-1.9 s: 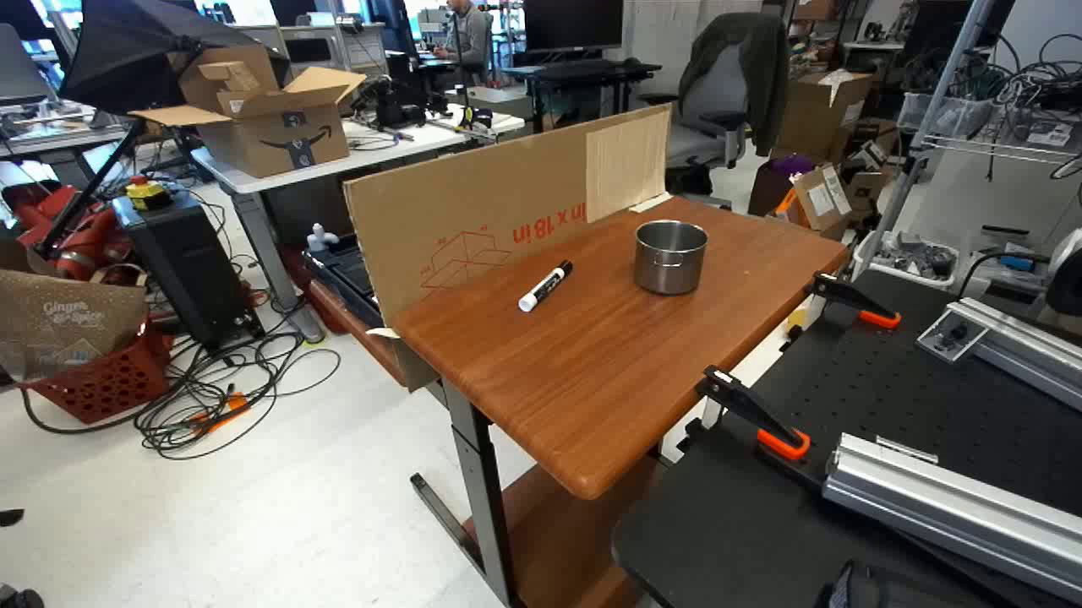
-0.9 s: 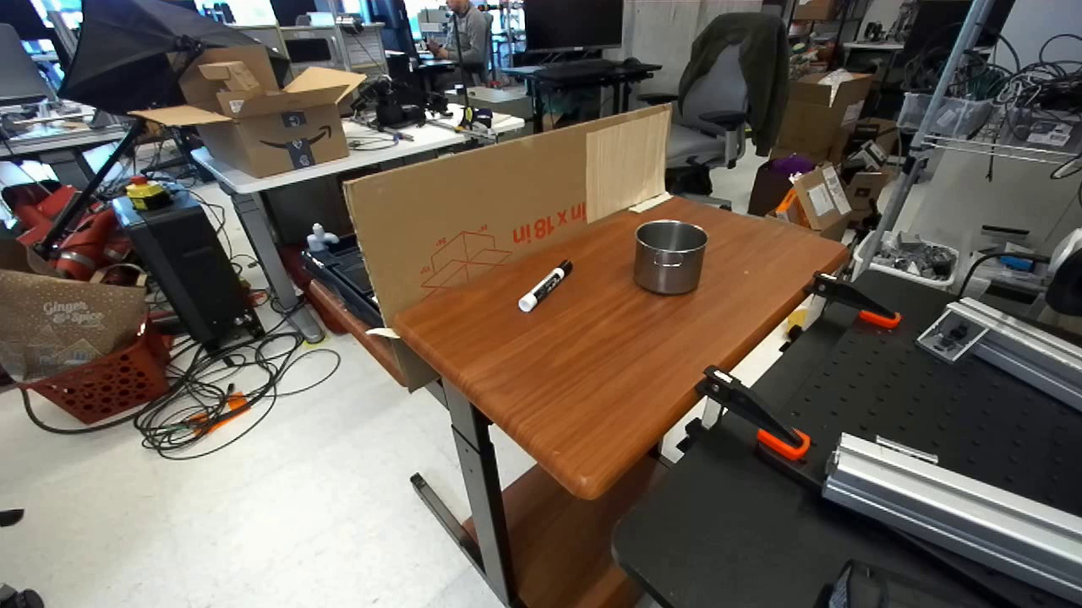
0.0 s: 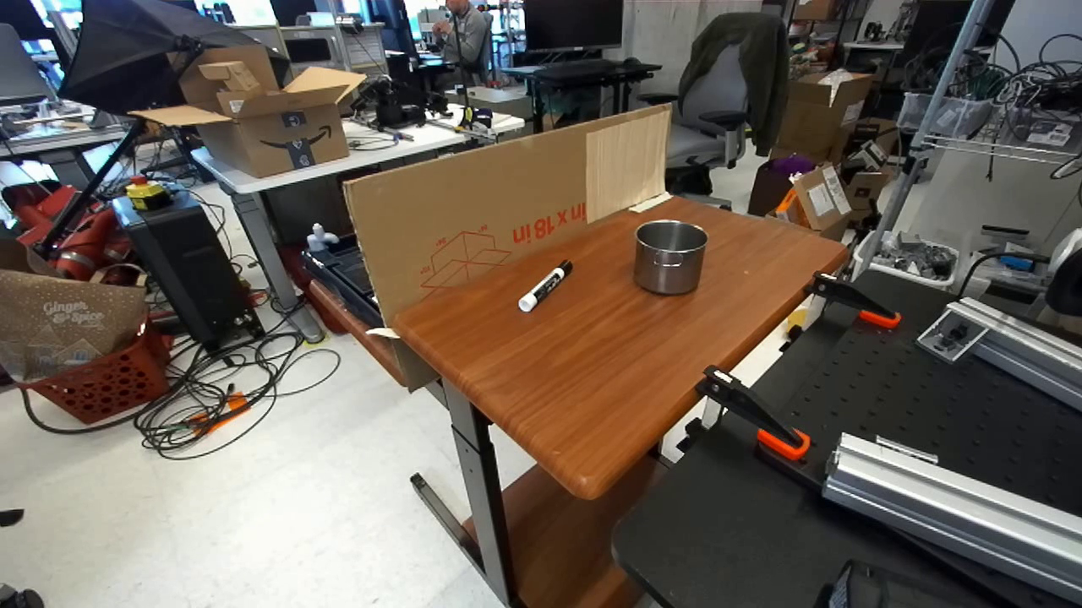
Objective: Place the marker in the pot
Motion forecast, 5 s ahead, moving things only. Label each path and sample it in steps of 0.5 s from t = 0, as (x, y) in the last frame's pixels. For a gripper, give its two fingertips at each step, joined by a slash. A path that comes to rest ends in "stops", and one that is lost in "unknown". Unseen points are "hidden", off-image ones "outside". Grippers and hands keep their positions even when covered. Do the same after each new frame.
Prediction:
black and white marker: (546, 285) (546, 285) (546, 285) (546, 285) (546, 285) (546, 285) (546, 285) (546, 285) (546, 285) (545, 284) (538, 264)
gripper: outside outside outside (623, 82)/(530, 64) (609, 144)/(534, 123) (608, 190)/(543, 173) (602, 232)/(543, 216) (599, 262)/(542, 247) (584, 274)/(549, 265) (570, 272)/(558, 269) (556, 262)/(544, 259)

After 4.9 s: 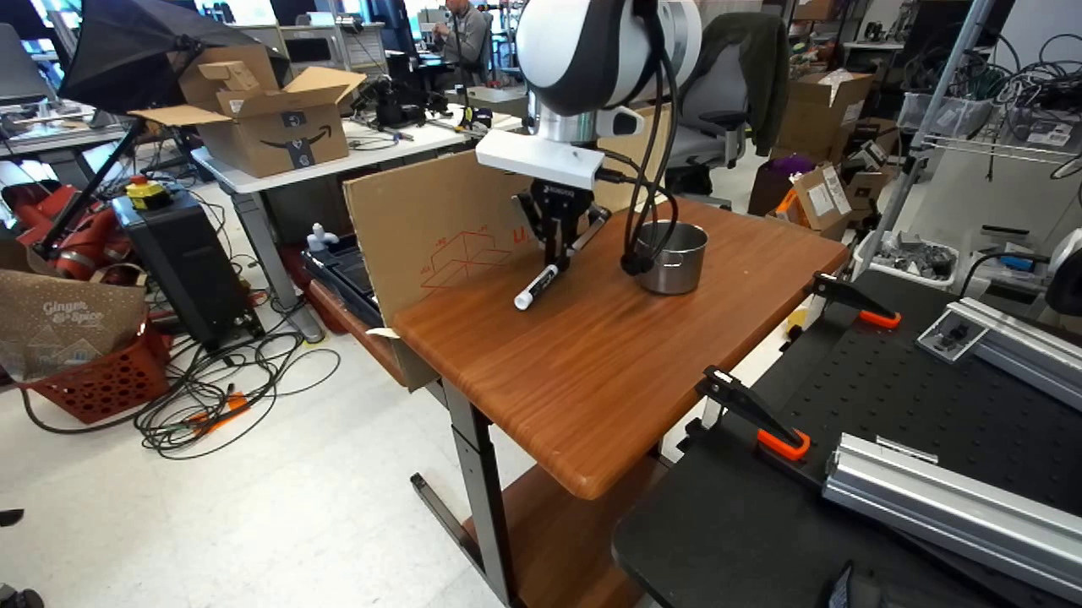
black and white marker: (541, 282) (530, 213) (590, 181) (639, 172) (661, 185) (677, 202) (687, 218) (660, 242) (668, 242) (660, 243) (669, 242)
gripper: (564, 269)/(552, 266) (541, 206)/(529, 203) (603, 156)/(589, 155) (645, 138)/(630, 139) (662, 143)/(648, 145) (676, 162)/(663, 163) (685, 181)/(672, 183) (700, 186)/(661, 192) (712, 178)/(648, 189) stops

